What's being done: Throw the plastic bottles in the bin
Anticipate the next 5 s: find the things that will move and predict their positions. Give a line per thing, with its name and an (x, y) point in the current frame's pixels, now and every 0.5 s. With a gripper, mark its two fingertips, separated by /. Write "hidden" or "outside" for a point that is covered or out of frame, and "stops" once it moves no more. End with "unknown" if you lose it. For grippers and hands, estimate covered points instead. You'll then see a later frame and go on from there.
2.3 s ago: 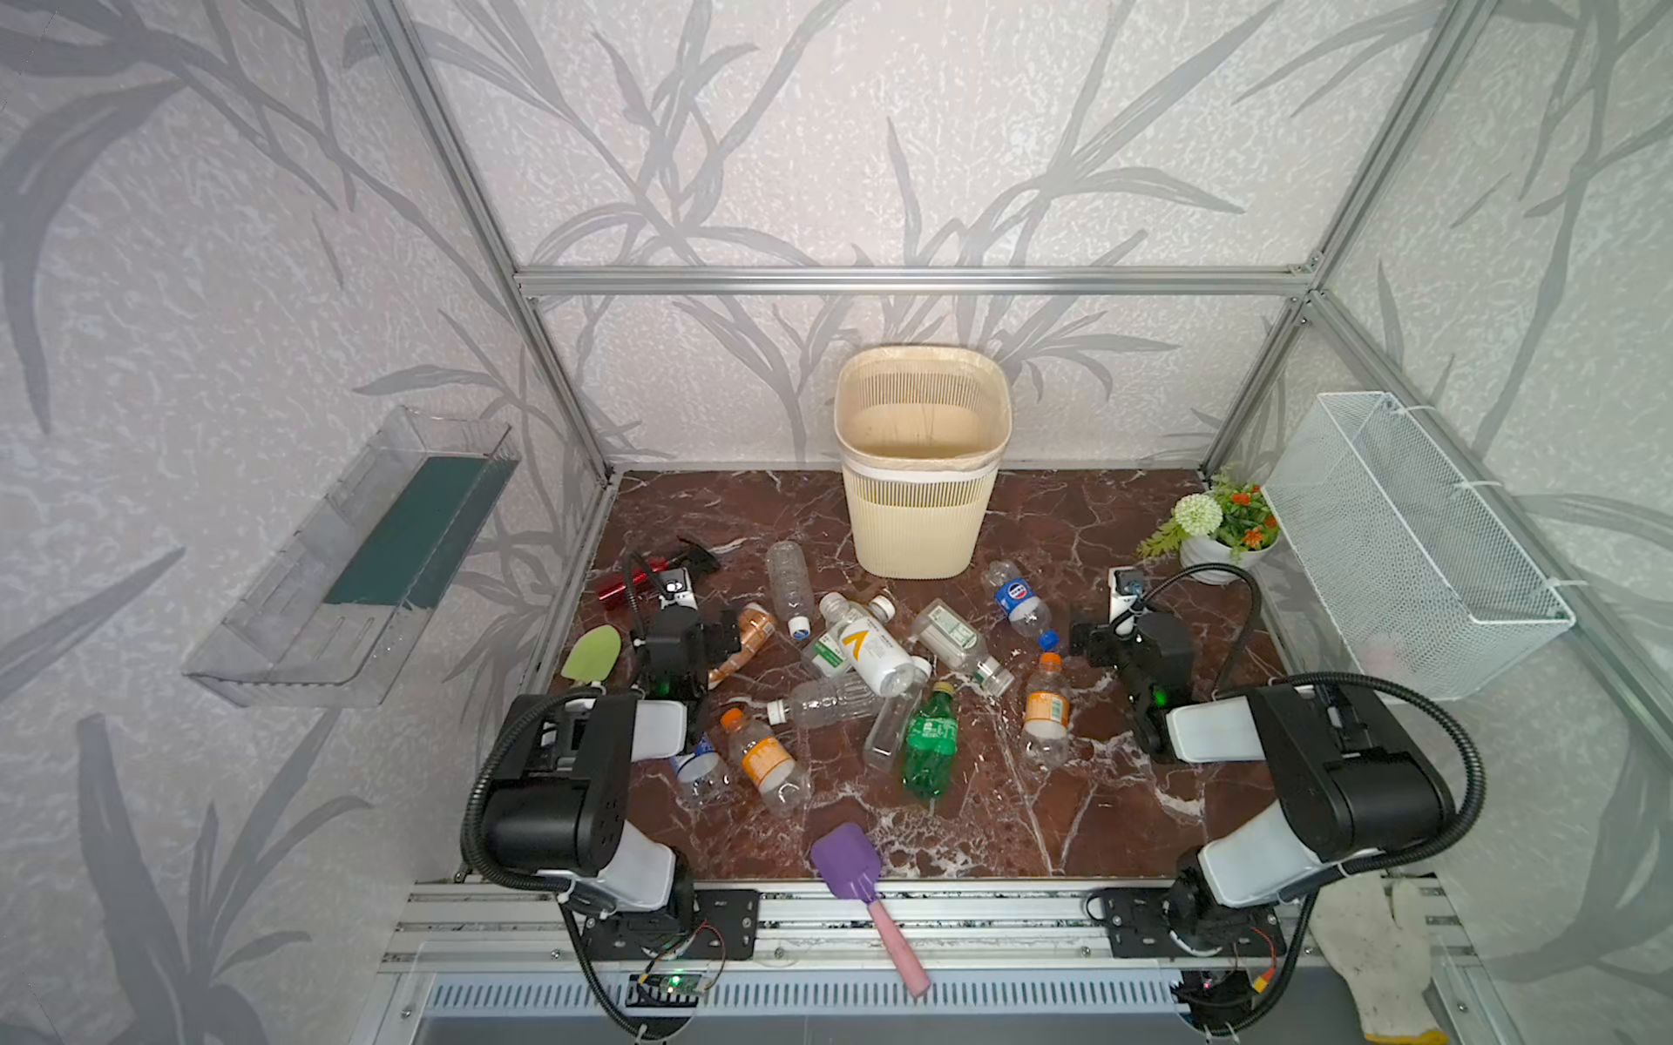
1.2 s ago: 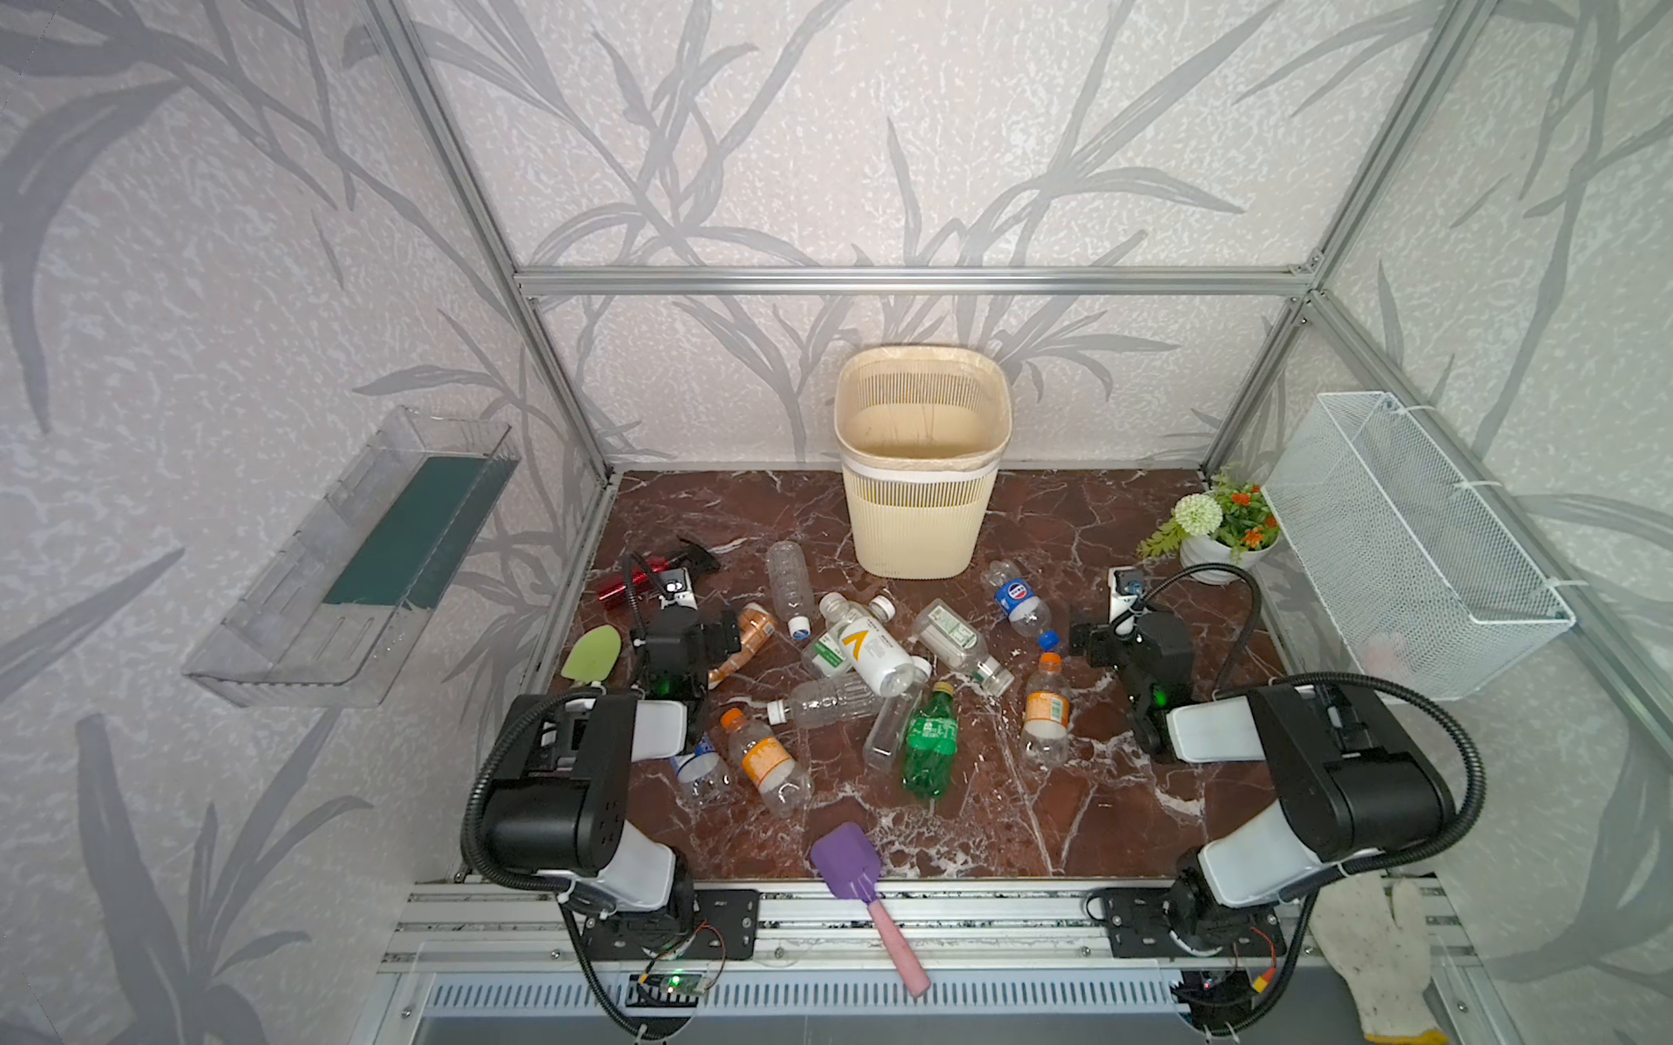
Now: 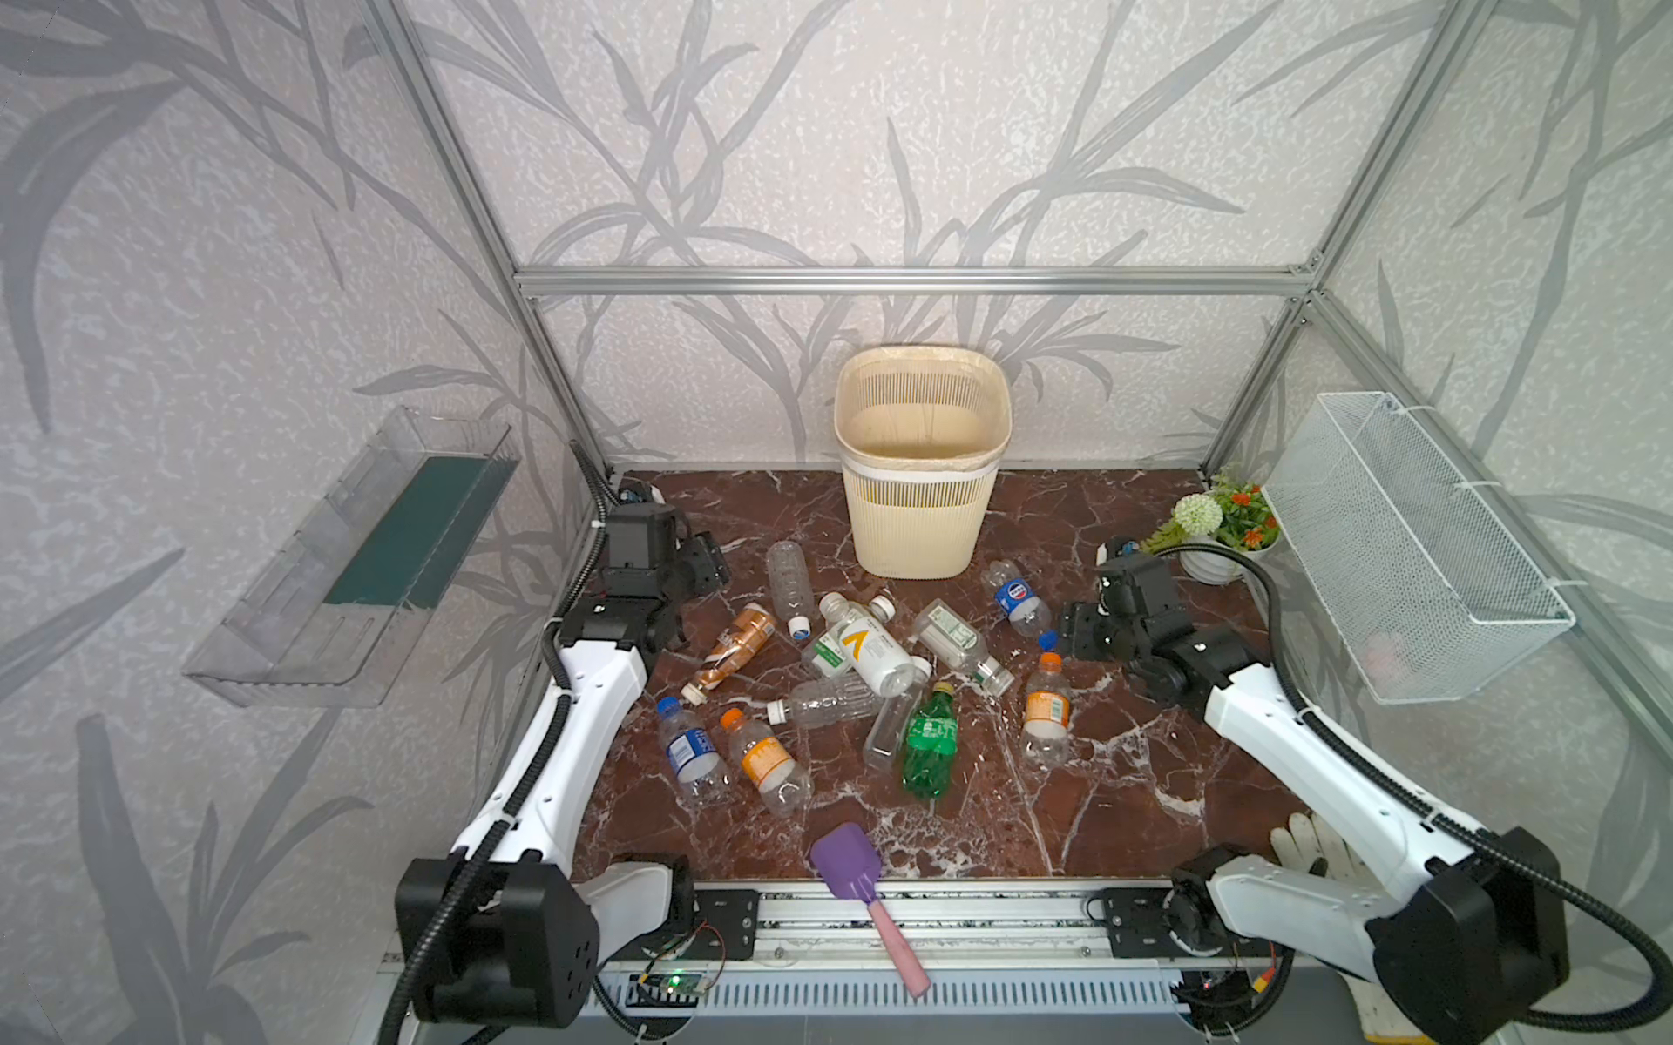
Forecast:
orange-label bottle: (1046, 711) (1046, 711) (1046, 711) (1046, 711) (1067, 687) (1134, 517) (978, 306) hidden hidden hidden hidden
robot's left gripper: (669, 565)/(717, 547) (703, 577)/(748, 561) (704, 575)/(749, 559) (704, 576)/(748, 559) (705, 577)/(749, 561) (713, 583)/(757, 568) (727, 608)/(772, 593) (748, 626)/(799, 611) (821, 637)/(874, 602) (850, 664)/(899, 622) (855, 672)/(898, 639)
robot's right gripper: (1060, 619)/(1114, 625) (1028, 685)/(1085, 695) (1018, 692)/(1070, 699) (1025, 702)/(1062, 706) (1047, 666)/(1082, 669) (1099, 511)/(1147, 504) (950, 284)/(1022, 267) (1036, 424)/(1113, 402) (1002, 575)/(1063, 559) (1001, 571)/(1060, 559) (1018, 576)/(1074, 570)

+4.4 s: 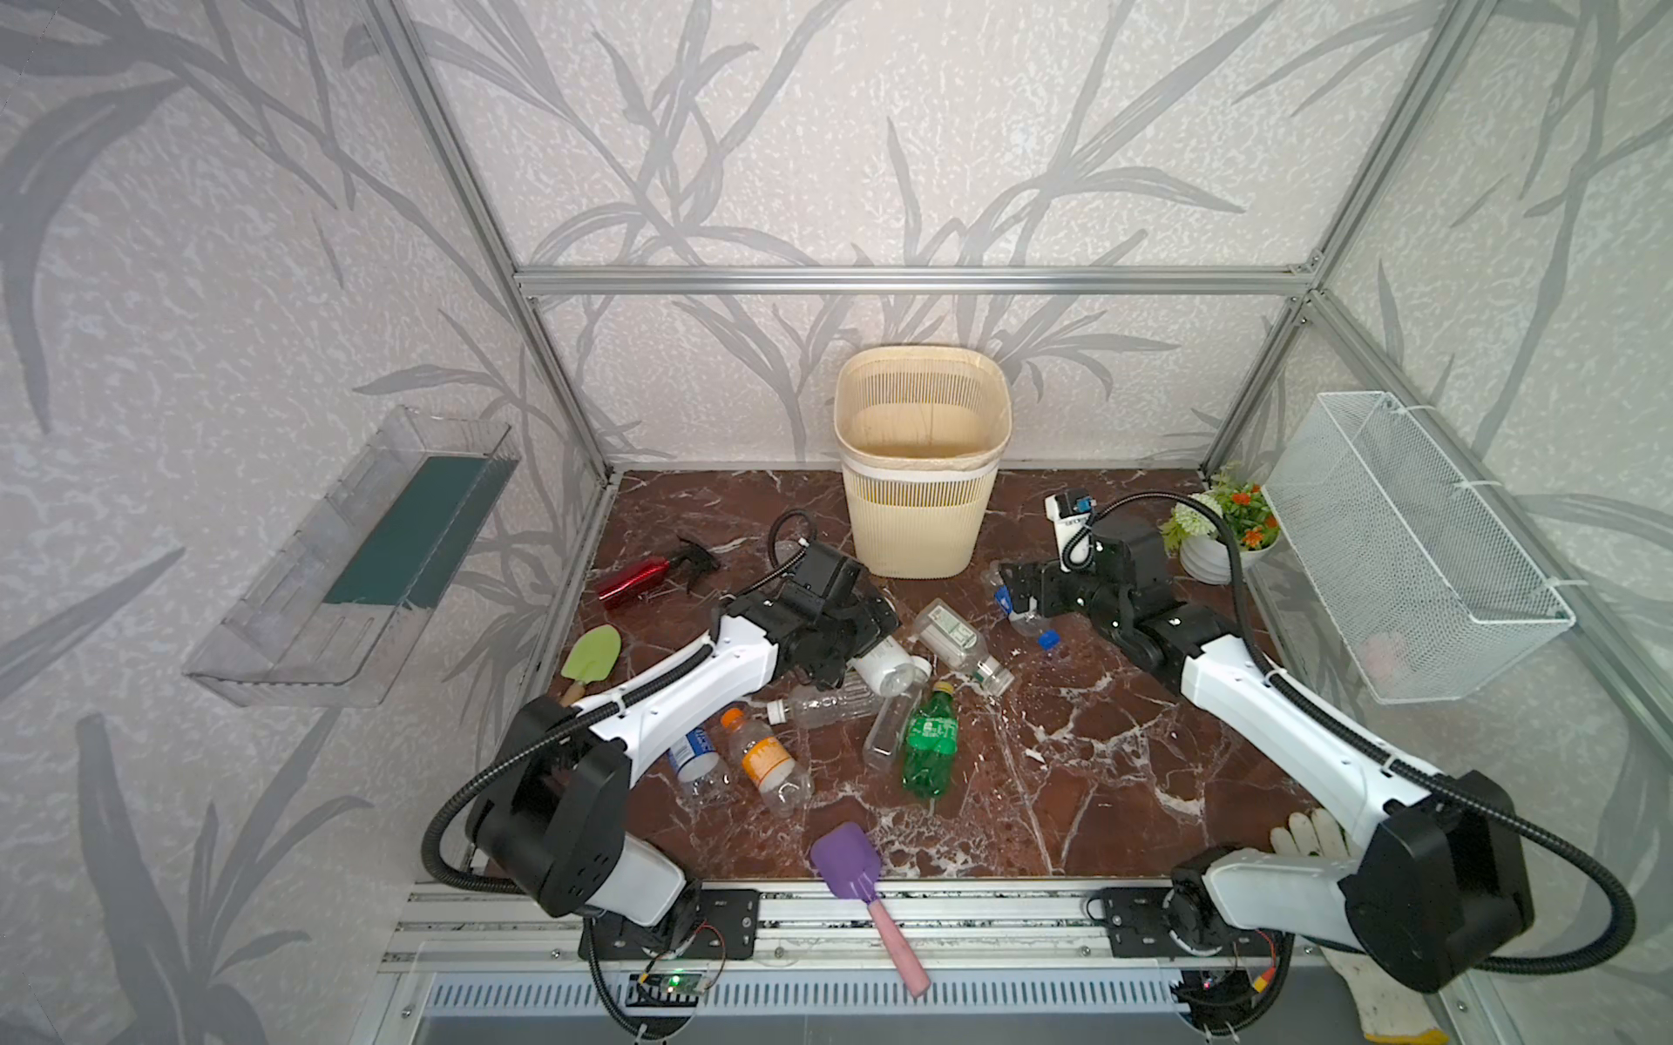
white bottle with yellow logo: (870, 645) (866, 647) (855, 643) (803, 609) (748, 506) (931, 306) hidden hidden hidden hidden hidden
clear square bottle with pale label: (962, 648) (962, 648) (962, 648) (962, 648) (962, 648) (962, 648) (962, 648) (962, 648) (962, 649) (962, 651) (1006, 551)
robot's left gripper: (847, 664)/(896, 622) (854, 672)/(900, 635) (852, 664)/(886, 642) (801, 616)/(840, 601) (701, 532)/(751, 527) (877, 319)/(953, 324) (656, 405)/(757, 405) (690, 550)/(765, 557) (720, 551)/(789, 557) stops
robot's right gripper: (1000, 568)/(1059, 555) (1015, 580)/(1071, 573) (1021, 577)/(1075, 573) (1018, 580)/(1069, 577) (983, 591)/(1032, 584) (979, 607)/(1028, 598) (971, 622)/(1021, 607) (938, 642)/(979, 612) (932, 650)/(966, 625) (940, 646)/(965, 628) (984, 546)/(1017, 530)

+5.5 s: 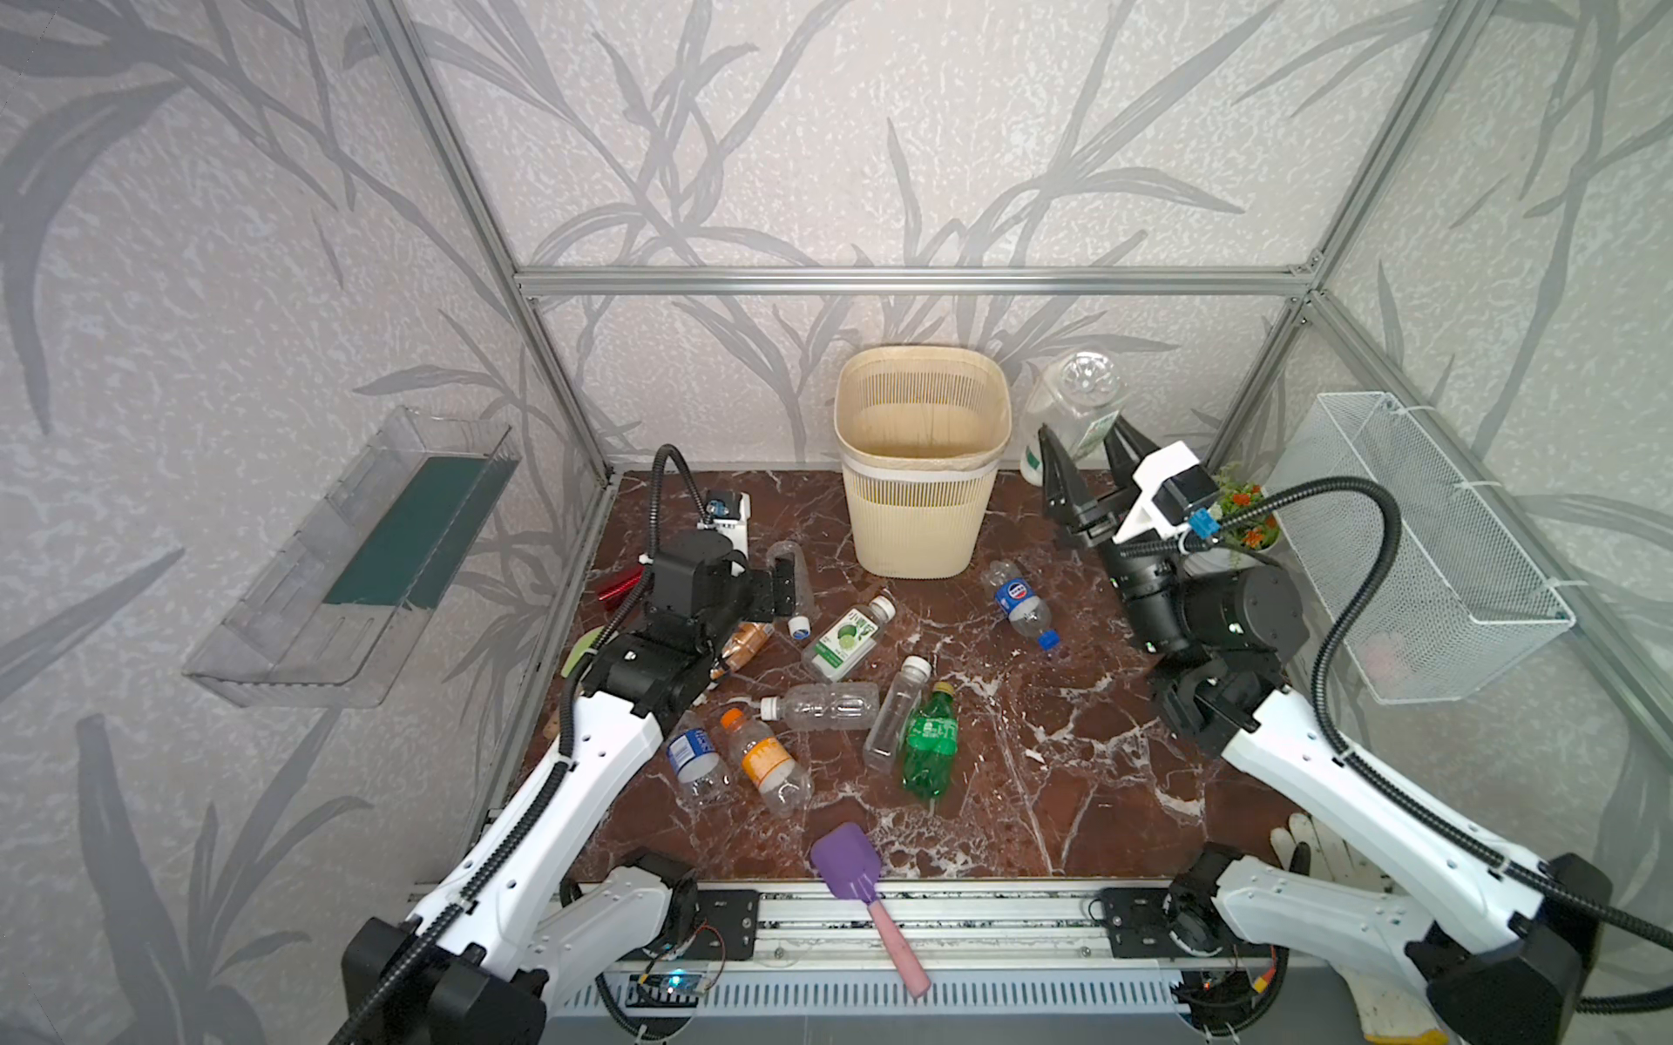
blue-label water bottle: (1020, 603) (1020, 603) (1020, 603) (1020, 603) (1021, 603) (1026, 603) (1031, 602) (1053, 573) (1087, 528) (1161, 455) (962, 439)
robot's right gripper: (1045, 426)/(1096, 403) (951, 379)/(1026, 355) (1024, 416)/(1106, 399) (1024, 601)/(1083, 590) (997, 583)/(1046, 570) (1002, 595)/(1040, 584) (1011, 601)/(1040, 592) (1023, 586)/(1051, 579) (1066, 526)/(1102, 515) (1140, 478)/(1185, 460) (956, 314)/(1019, 289)

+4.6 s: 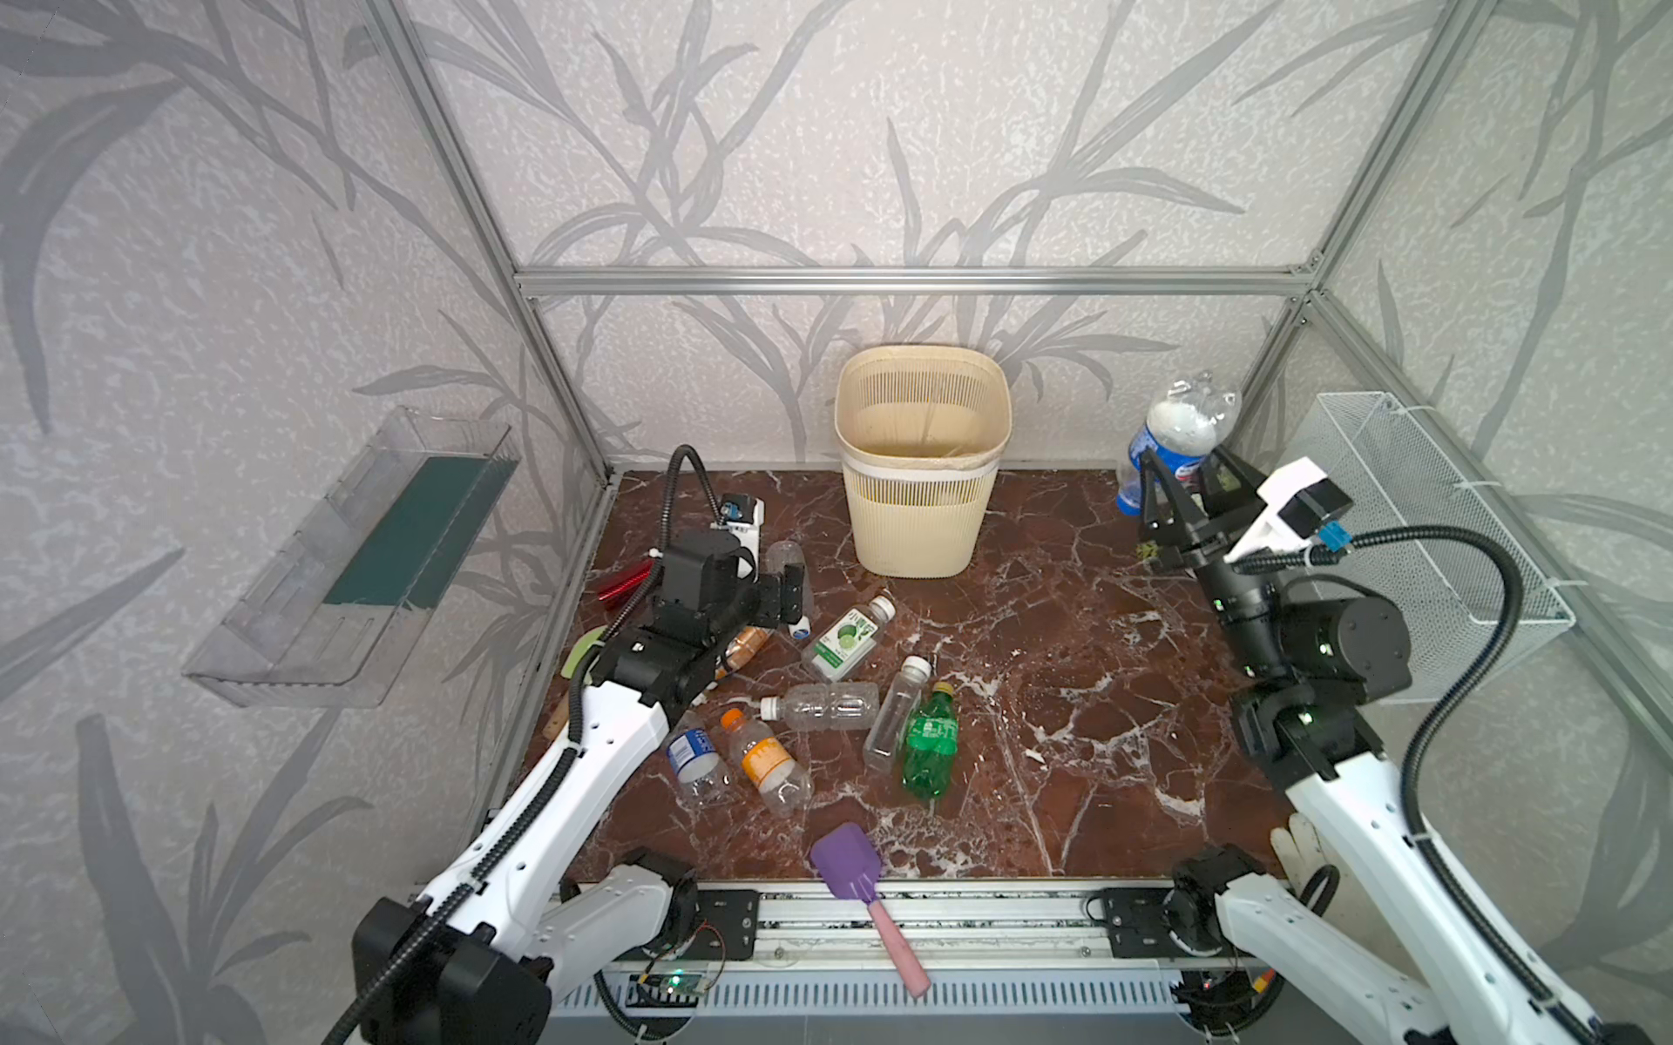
blue-label water bottle: (1174, 442) (910, 439) hidden hidden hidden hidden hidden hidden hidden hidden hidden
brown-label bottle: (732, 648) (732, 648) (732, 648) (732, 648) (732, 648) (730, 636) (719, 577) (714, 517) (728, 452) (740, 400) hidden
robot's left gripper: (737, 560)/(802, 569) (729, 556)/(796, 565) (705, 556)/(777, 563) (709, 606)/(771, 629) (719, 627)/(774, 650) (730, 636)/(763, 651) (723, 607)/(753, 620) (691, 513)/(734, 517) (693, 438)/(748, 463) (758, 308)/(812, 346) (850, 311)/(913, 332)
robot's right gripper: (1140, 449)/(1186, 430) (954, 386)/(1013, 365) (1028, 484)/(1094, 458) (1028, 558)/(1086, 547) (1022, 561)/(1073, 554) (1022, 556)/(1070, 553) (1020, 557)/(1067, 555) (1008, 561)/(1054, 557) (984, 563)/(1037, 547) (989, 563)/(1044, 546) (981, 579)/(1035, 561)

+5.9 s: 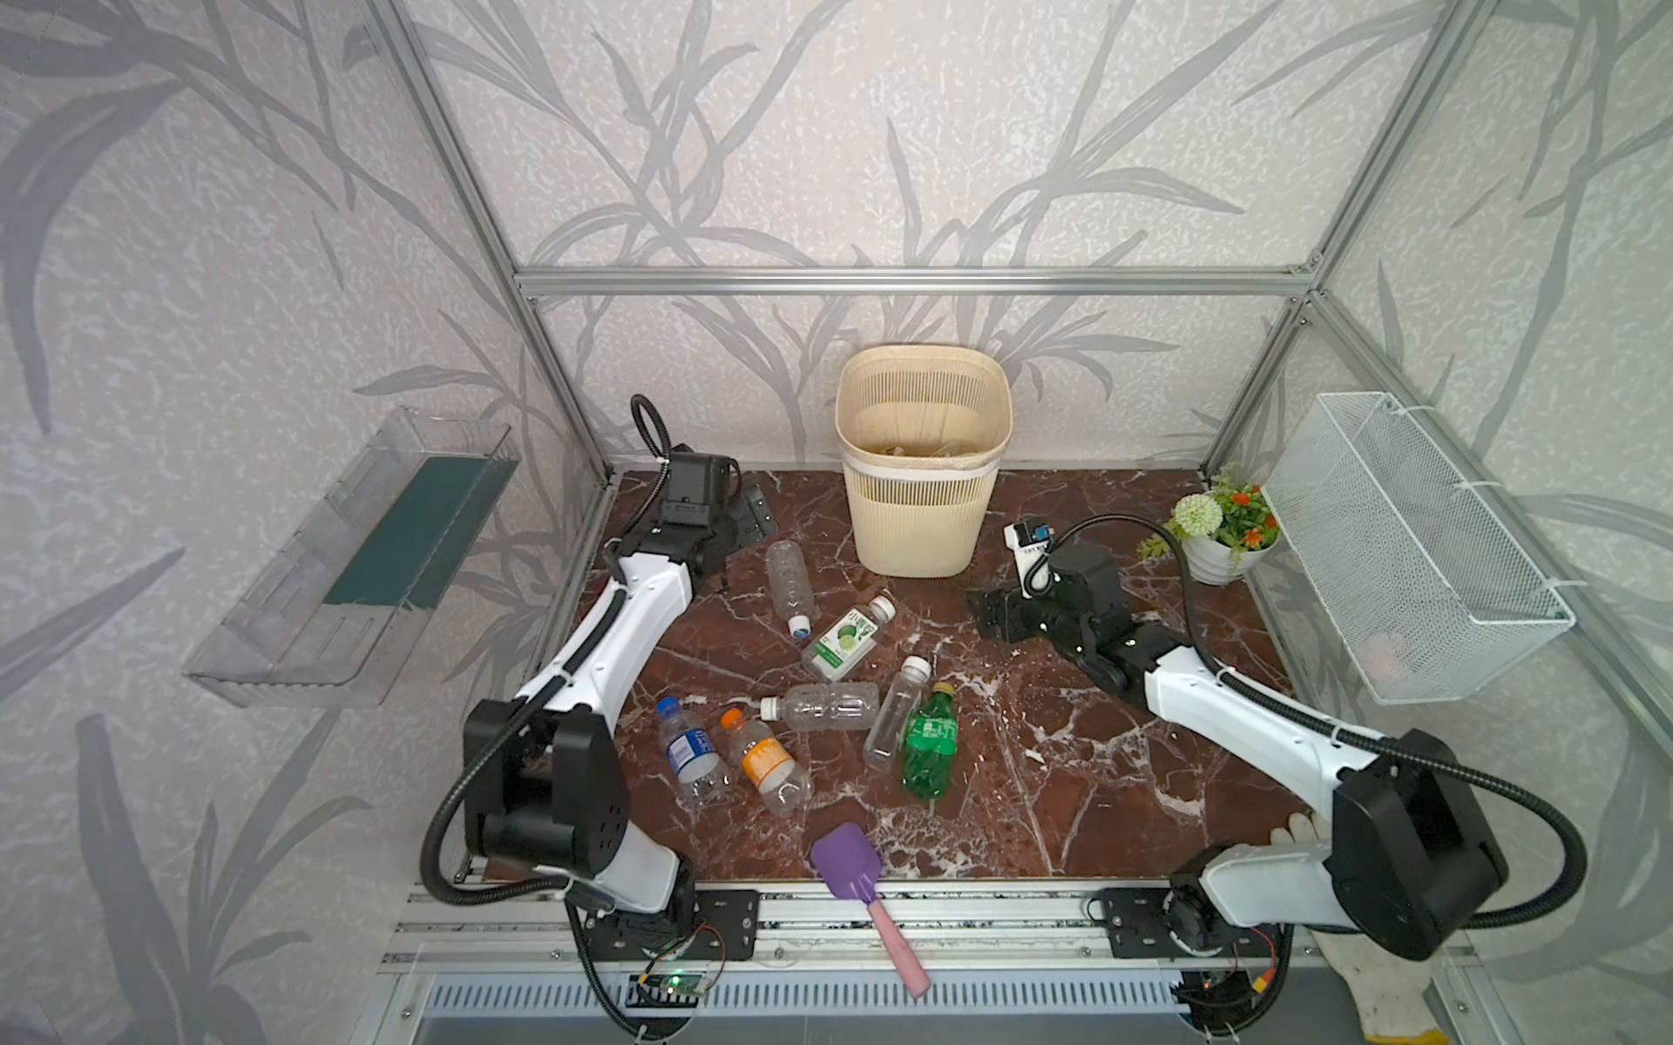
clear bottle with white cap: (789, 590) (789, 590) (789, 590) (784, 594) (772, 591) (729, 553) (653, 512) (661, 452) (716, 426) (825, 341) hidden
robot's left gripper: (703, 535)/(762, 508) (748, 578)/(799, 554) (764, 586)/(812, 567) (769, 592)/(802, 580) (757, 590)/(788, 579) (718, 551)/(753, 539) (643, 495)/(688, 491) (655, 425)/(705, 440) (733, 390)/(784, 426) (787, 301)/(837, 344) (846, 329)/(911, 348)

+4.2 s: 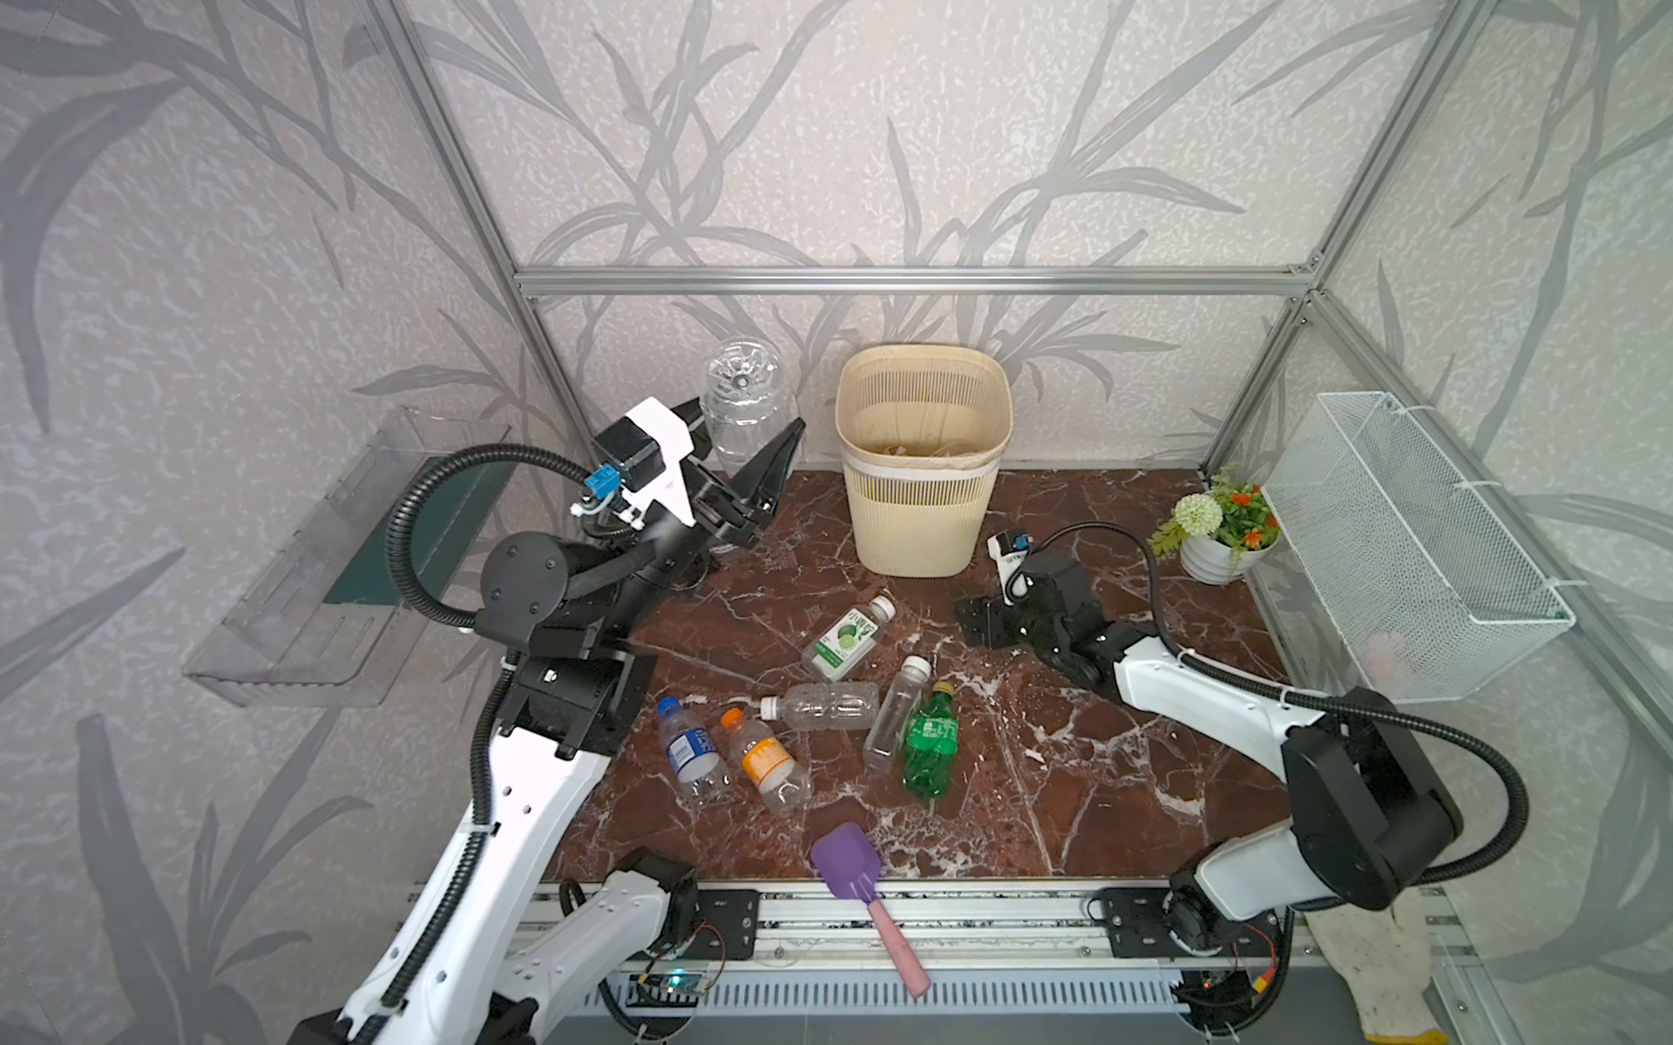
clear bottle with white cap: (745, 418) (894, 274) hidden hidden hidden hidden hidden hidden hidden hidden hidden
blue-label water bottle: (690, 750) (690, 750) (690, 750) (690, 750) (690, 750) (690, 750) (690, 750) (689, 749) (688, 748) (677, 713) (656, 632)
robot's left gripper: (750, 380)/(800, 420) (831, 171)/(915, 213) (789, 299)/(868, 321) (658, 439)/(738, 433) (611, 657)/(681, 616) (668, 762)/(719, 715) (675, 782)/(718, 735) (684, 774)/(712, 743) (680, 783)/(711, 747) (672, 758)/(700, 729) (654, 628)/(683, 608)
robot's right gripper: (952, 607)/(998, 597) (949, 609)/(996, 598) (950, 606)/(997, 594) (931, 622)/(978, 612) (915, 624)/(963, 616) (915, 622)/(962, 615) (918, 622)/(964, 617) (921, 621)/(967, 617) (922, 621)/(967, 618) (922, 623)/(967, 619) (934, 619)/(980, 614)

